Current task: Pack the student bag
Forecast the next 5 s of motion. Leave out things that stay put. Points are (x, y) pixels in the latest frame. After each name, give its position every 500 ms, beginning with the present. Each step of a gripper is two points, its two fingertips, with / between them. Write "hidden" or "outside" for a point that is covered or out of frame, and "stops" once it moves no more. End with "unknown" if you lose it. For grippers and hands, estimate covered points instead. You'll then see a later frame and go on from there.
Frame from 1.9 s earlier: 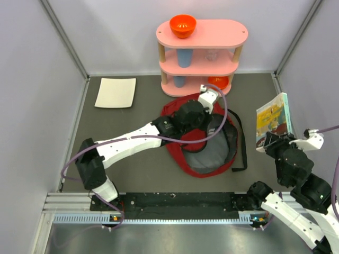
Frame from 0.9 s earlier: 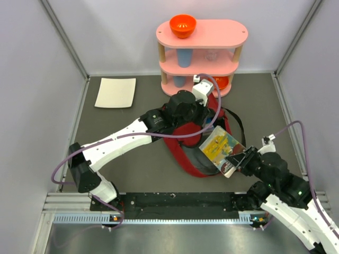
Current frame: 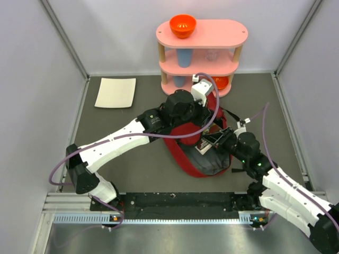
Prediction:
robot's left gripper: (210, 113)/(210, 113) (211, 116)/(211, 116) (212, 118)/(212, 118) (212, 117)/(212, 117) (212, 117)/(212, 117) (211, 119)/(211, 119) (208, 120)/(208, 120) (206, 127)/(216, 136) (170, 123)/(186, 127) (176, 137)/(187, 137) (183, 136)/(184, 136)
robot's right gripper: (203, 136)/(204, 138) (204, 129)/(205, 131) (198, 119)/(199, 121) (196, 119)/(200, 127) (203, 129)/(204, 131) (198, 123)/(199, 125) (209, 128)/(216, 135) (239, 126)/(248, 135) (223, 126)/(234, 132) (197, 143)/(204, 144) (190, 156)/(194, 156)

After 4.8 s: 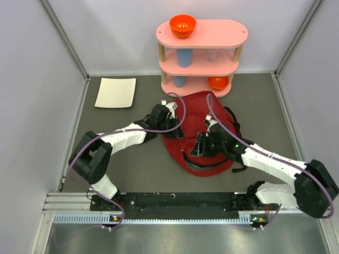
robot's left gripper: (183, 136)/(184, 136) (182, 135)/(183, 135) (182, 135)/(183, 135) (182, 135)/(183, 135) (182, 135)/(183, 135) (182, 135)/(183, 135) (182, 135)/(183, 135) (182, 135)/(183, 135) (177, 135)/(187, 135) (162, 144)/(176, 142) (169, 142)/(181, 138)
robot's right gripper: (191, 154)/(196, 154) (185, 156)/(189, 155) (181, 154)/(185, 152) (178, 153)/(181, 152) (178, 150)/(183, 149) (181, 151)/(185, 150) (179, 154)/(182, 153) stops

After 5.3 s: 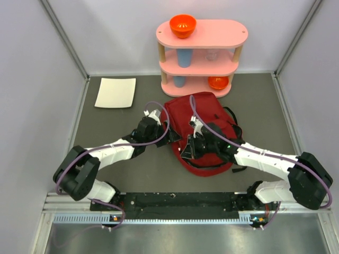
red backpack: (201, 133) (202, 133) (201, 133) (199, 133) (197, 133) (197, 133) (194, 133) stops
robot's left gripper: (172, 141)/(181, 137) (177, 137)/(177, 137) (175, 136)/(175, 136) (167, 133)/(176, 129) (160, 150)/(171, 145) (169, 152)/(177, 148) (168, 146)/(168, 146) (158, 140)/(161, 139) (155, 146)/(166, 142) (161, 154)/(171, 148) (165, 155)/(172, 150)
robot's right gripper: (181, 156)/(181, 156) (181, 156)/(181, 156) (186, 164)/(186, 164) (182, 168)/(182, 168) (177, 162)/(177, 162) (177, 162)/(177, 162) (181, 165)/(181, 165) (181, 166)/(181, 166) (178, 163)/(178, 163) stops

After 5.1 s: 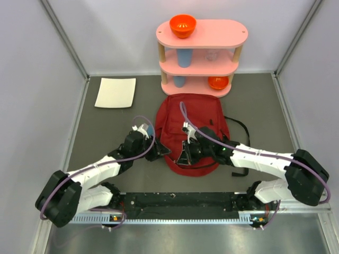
red backpack: (192, 134) (191, 133) (188, 132) (187, 132) (187, 133) (187, 133) (187, 132) (186, 131) stops
robot's left gripper: (166, 154)/(170, 151) (165, 148)/(165, 148) (160, 144)/(160, 144) (157, 144)/(157, 144) (148, 139)/(160, 136) (166, 162)/(178, 157) (180, 159)/(188, 154) (175, 152)/(175, 152) (164, 157)/(164, 157) (163, 163)/(163, 163) (161, 167)/(168, 165)
robot's right gripper: (177, 162)/(177, 162) (184, 164)/(184, 164) (192, 163)/(192, 163) (205, 163)/(205, 163) (204, 161)/(204, 161) (200, 158)/(200, 158) (200, 158)/(200, 158) (205, 154)/(205, 154) (209, 151)/(209, 151) (213, 145)/(213, 145) (215, 143)/(215, 143)

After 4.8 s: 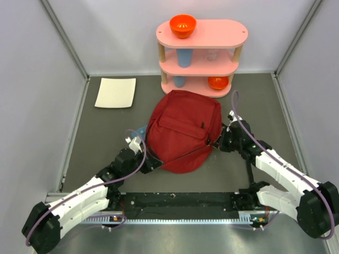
red backpack: (184, 131) (186, 132) (186, 132) (186, 133) (187, 135) (187, 139) (189, 140) (190, 141) (193, 142) (193, 144) (193, 145)
robot's left gripper: (163, 164)/(163, 164) (161, 151)/(173, 152) (185, 147)/(197, 159) (203, 157)/(207, 163) (208, 165)/(208, 165) (207, 171)/(207, 171) (205, 168)/(214, 178) (158, 136)/(174, 140) (160, 157)/(166, 158) (158, 167)/(170, 169) (163, 131)/(180, 134)
robot's right gripper: (214, 144)/(214, 144) (217, 146)/(217, 146) (218, 146)/(218, 146) (218, 146)/(218, 146) (220, 148)/(220, 148) (222, 143)/(222, 143) (222, 135)/(228, 137) (216, 140)/(229, 147) (218, 152)/(218, 152) (219, 146)/(232, 151) (218, 138)/(228, 143)

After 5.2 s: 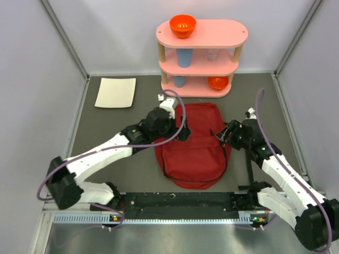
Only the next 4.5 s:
robot's left gripper: (174, 129)/(190, 132) (201, 128)/(214, 130) (209, 132)/(220, 133) (213, 132)/(218, 132) (214, 134)/(214, 134) (209, 134)/(217, 134) (209, 134)/(217, 134) (206, 131)/(215, 131) (206, 128)/(214, 129) (208, 130)/(215, 132)
robot's right gripper: (217, 135)/(225, 140) (226, 139)/(231, 145) (227, 140)/(231, 144) (226, 139)/(230, 143) (221, 140)/(224, 143) (217, 132)/(220, 135) (214, 130)/(216, 131) (222, 126)/(226, 129) (229, 126)/(233, 130) (229, 133)/(234, 137)

